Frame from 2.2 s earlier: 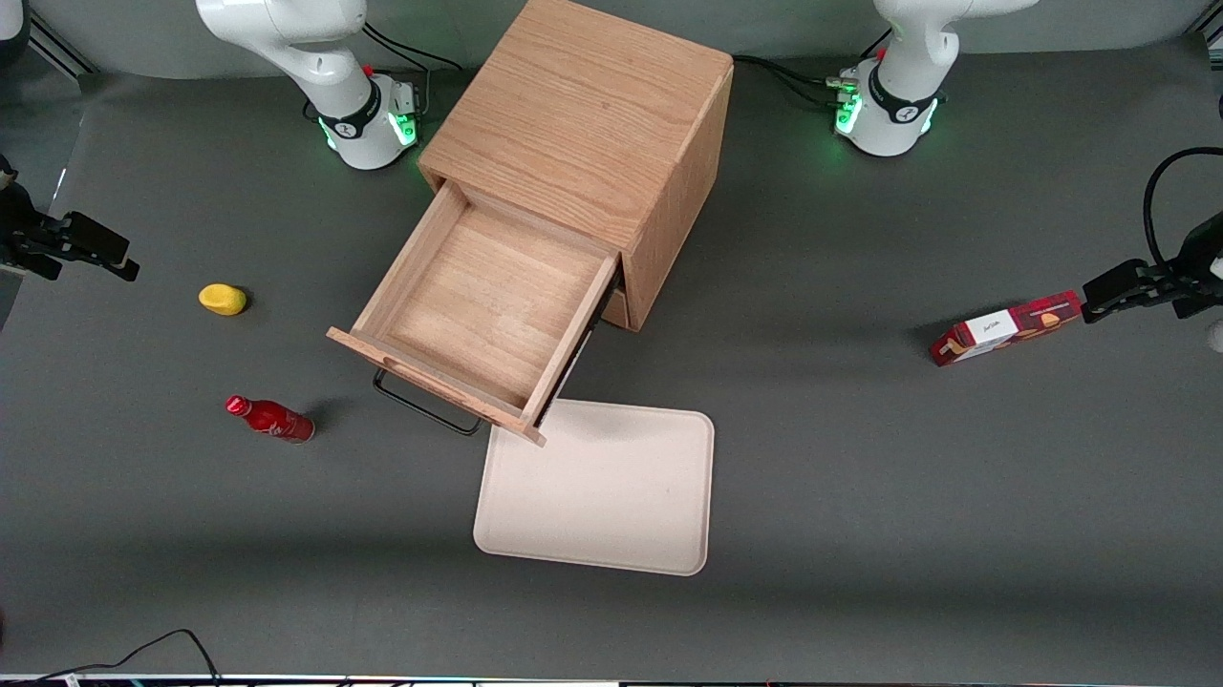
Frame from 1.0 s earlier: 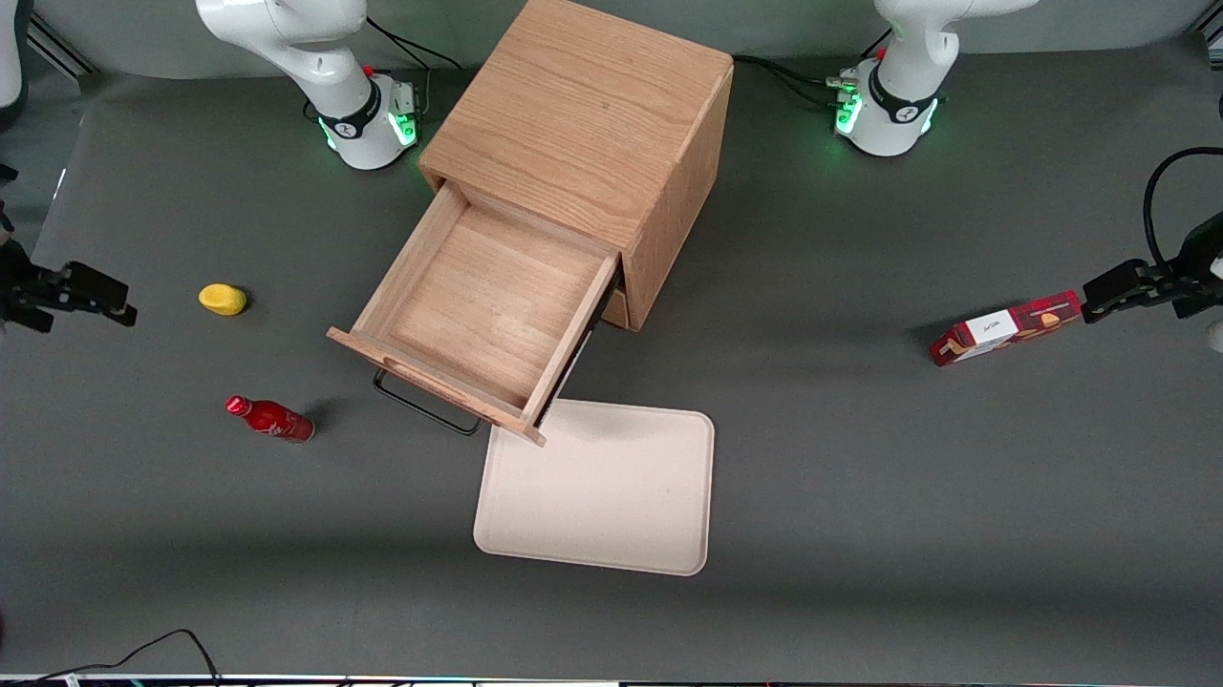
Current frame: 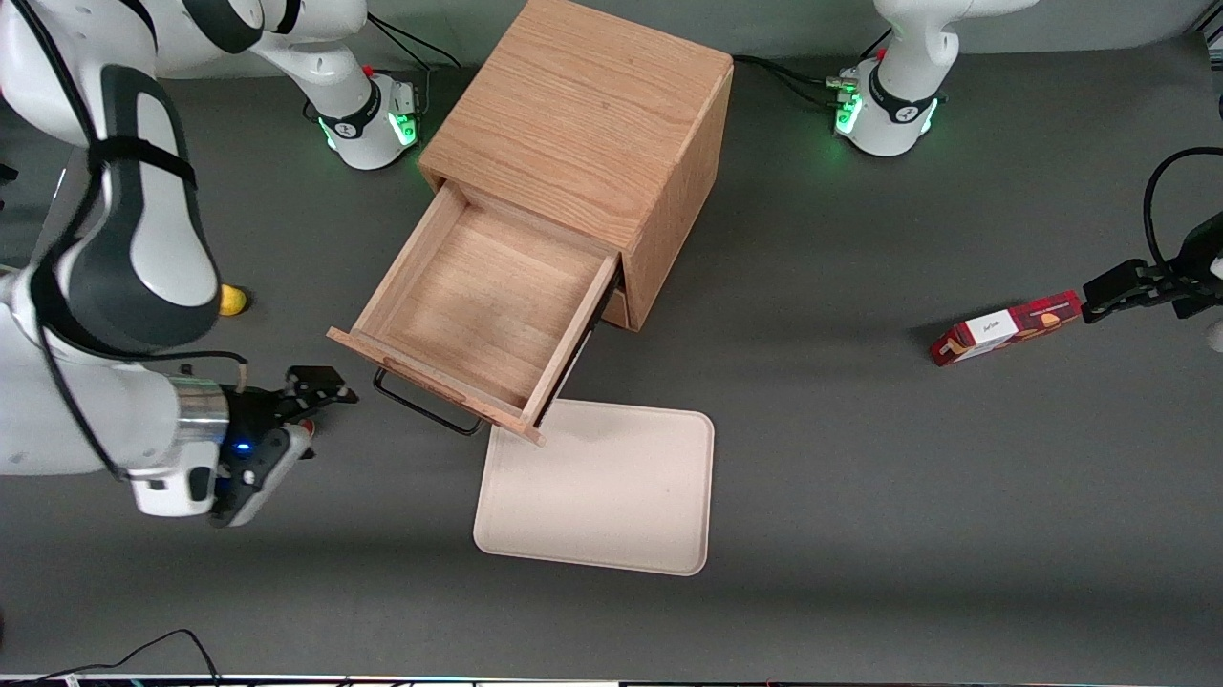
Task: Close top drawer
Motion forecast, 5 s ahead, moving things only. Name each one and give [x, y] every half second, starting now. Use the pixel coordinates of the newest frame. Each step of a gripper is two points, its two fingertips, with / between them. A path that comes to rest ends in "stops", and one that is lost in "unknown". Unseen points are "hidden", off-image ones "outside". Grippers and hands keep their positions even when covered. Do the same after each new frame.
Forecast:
wooden top drawer: [485, 309] [485, 309] [485, 309] [485, 309] [485, 309] [485, 309] [485, 309] [487, 306] [494, 297] [506, 277] [519, 255]
left gripper: [355, 399]/[338, 378] [386, 405]/[371, 384] [405, 403]/[388, 382] [419, 402]/[400, 382] [427, 401]/[408, 383] [433, 401]/[414, 384] [436, 400]/[417, 383] [441, 397]/[422, 380] [452, 391]/[433, 373] [467, 373]/[448, 355] [482, 349]/[463, 332]

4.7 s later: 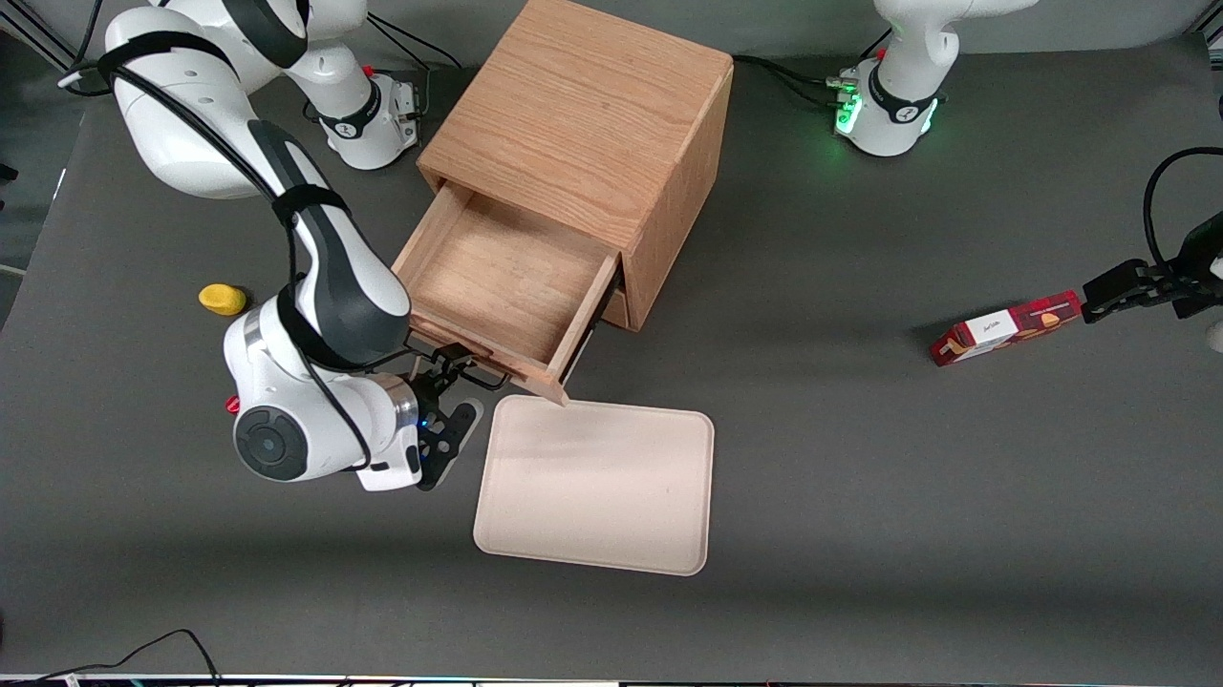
wooden top drawer: [512, 267] [524, 248] [536, 228] [547, 209] [555, 196] [560, 185] [566, 175] stops
left gripper: [474, 363]/[455, 345] [488, 340]/[468, 324] [501, 318]/[482, 303] [515, 297]/[496, 284] [526, 283]/[507, 270] [538, 269]/[519, 255] [549, 254]/[531, 241] [556, 246]/[538, 233] stops

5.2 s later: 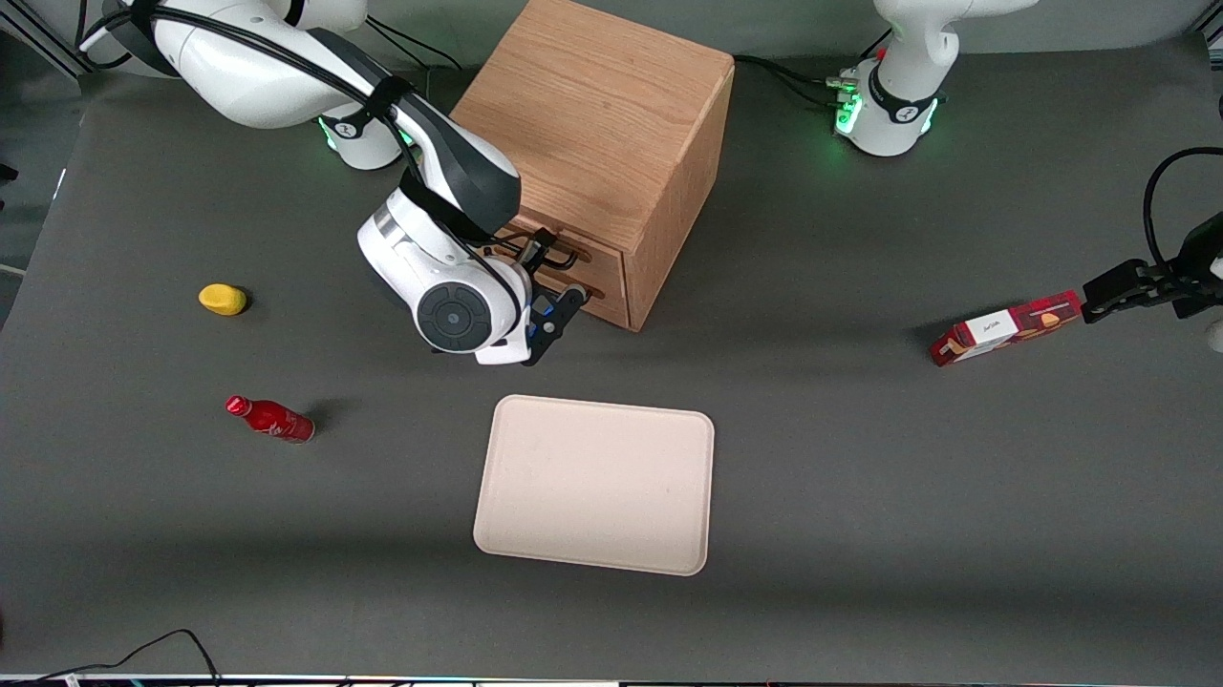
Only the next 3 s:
left gripper: [558, 242]/[541, 231] [555, 242]/[538, 231] [545, 242]/[528, 228] [522, 241]/[504, 227] [395, 282]/[384, 260] [274, 317]/[270, 288] [216, 293]/[211, 263]

